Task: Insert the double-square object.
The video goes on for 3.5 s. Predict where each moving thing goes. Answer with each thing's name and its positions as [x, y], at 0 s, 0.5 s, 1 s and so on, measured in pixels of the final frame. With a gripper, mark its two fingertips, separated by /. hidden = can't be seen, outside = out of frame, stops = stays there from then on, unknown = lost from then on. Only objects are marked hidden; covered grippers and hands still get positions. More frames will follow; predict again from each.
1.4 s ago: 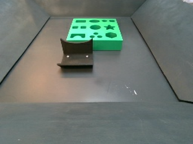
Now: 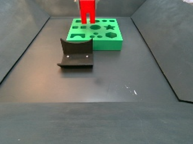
red double-square peg: [88, 11] [83, 13] [79, 15] [77, 15] [79, 15] [76, 15] [78, 16] [80, 18]
robot gripper: [79, 9]/[96, 9] [74, 12]/[91, 12] [70, 14]/[87, 14] [68, 14]/[85, 14] [70, 14]/[87, 14] [67, 13]/[84, 13] [69, 14]/[86, 14] [71, 16]/[88, 16]

